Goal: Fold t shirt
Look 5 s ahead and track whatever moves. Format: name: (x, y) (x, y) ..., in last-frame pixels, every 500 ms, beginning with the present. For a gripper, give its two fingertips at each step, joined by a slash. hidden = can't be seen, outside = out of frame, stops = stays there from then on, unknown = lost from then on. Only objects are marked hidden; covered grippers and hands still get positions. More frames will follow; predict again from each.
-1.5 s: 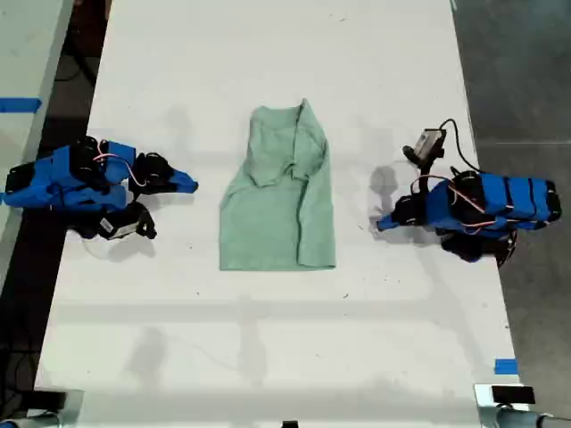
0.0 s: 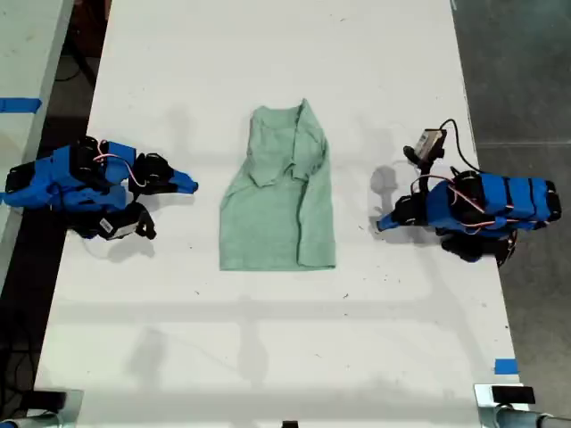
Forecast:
robot's left gripper: (194, 191)/(194, 191) (190, 204)/(194, 203) (215, 229)/(227, 228) (224, 234)/(225, 234) (247, 227)/(248, 227) (283, 239)/(290, 240) (248, 199)/(248, 199) (202, 192)/(202, 192) (195, 196)/(195, 196) stops

